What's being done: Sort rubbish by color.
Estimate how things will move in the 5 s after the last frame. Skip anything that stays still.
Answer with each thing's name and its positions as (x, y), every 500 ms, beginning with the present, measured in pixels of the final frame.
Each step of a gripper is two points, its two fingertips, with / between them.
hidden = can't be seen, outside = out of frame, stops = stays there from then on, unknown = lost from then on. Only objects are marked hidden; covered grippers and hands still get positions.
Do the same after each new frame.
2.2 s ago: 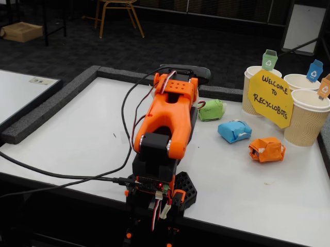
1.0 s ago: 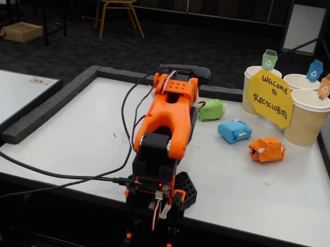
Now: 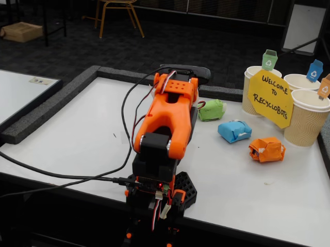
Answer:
gripper: (182, 132)/(182, 132) (182, 132)/(182, 132) (182, 132)/(182, 132) (182, 132)/(182, 132) (182, 132)/(182, 132) (182, 132)/(182, 132) (185, 120)/(186, 117) (199, 84)/(201, 78) (209, 61)/(211, 55) (216, 62)/(219, 56) (224, 64)/(227, 58)

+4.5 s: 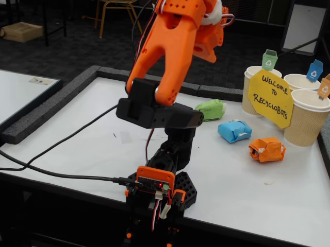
gripper: (216, 62)/(219, 56) (224, 64)/(227, 58) (233, 67)/(236, 61) (241, 53)/(245, 47) (248, 31)/(252, 23) (249, 28)/(253, 20) (250, 74)/(255, 68) (252, 109)/(254, 105) (281, 126)/(279, 120) (280, 144)/(275, 136) (268, 159)/(263, 151)

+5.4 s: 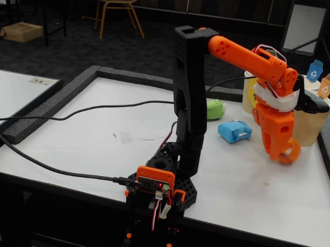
orange paper bundle: (286, 150) (279, 151) (279, 151) (279, 151) (279, 151) (279, 146) (279, 148) (275, 147) (269, 143) (266, 131) (271, 104)
gripper: (272, 159)/(272, 159) (269, 154)/(269, 154) (285, 138)/(285, 138) (289, 134)/(289, 134) (281, 146)/(281, 146) (273, 153)/(292, 149) (275, 158)/(293, 153) (277, 162)/(283, 161) (275, 158)/(277, 157) (277, 142)/(279, 141) (277, 128)/(279, 127)

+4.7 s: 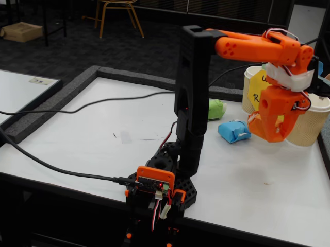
orange paper bundle: (266, 127) (274, 89) (285, 68) (298, 58) (314, 60) (322, 62) (321, 66) (318, 69) (316, 74) (315, 79) (314, 85)
gripper: (272, 142)/(274, 142) (281, 113)/(284, 112) (300, 63)/(302, 60) (321, 58)/(321, 55) outside outside outside outside outside outside outside

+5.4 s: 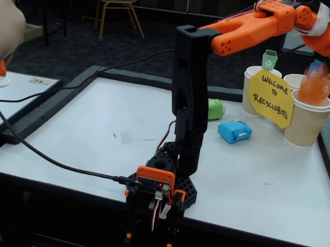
orange paper bundle: (313, 90) (312, 98) (311, 107) (311, 112) stops
gripper: outside outside (291, 30)/(291, 30) (260, 34)/(260, 34) (251, 33)/(251, 33) (220, 48)/(220, 48) (224, 65)/(224, 65) (239, 86)/(239, 86) (244, 100)/(244, 100) (241, 117)/(241, 117) (243, 132)/(235, 126)

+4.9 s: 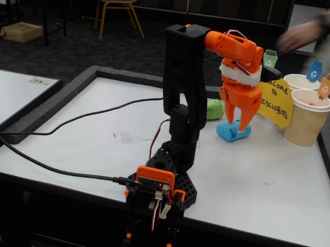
blue paper bundle: (234, 131) (235, 132) (238, 113) (242, 91) (245, 68) (248, 53) (254, 44) (260, 32) (263, 22) (289, 20) (306, 28)
gripper: (242, 131)/(239, 128) (242, 134)/(231, 124) (247, 134)/(245, 132) (249, 119)/(247, 118) (246, 77)/(244, 75) (249, 63)/(247, 62) (260, 53)/(257, 52) (258, 50)/(256, 49) (268, 33)/(265, 32) (295, 30)/(293, 29) (312, 41)/(309, 40)

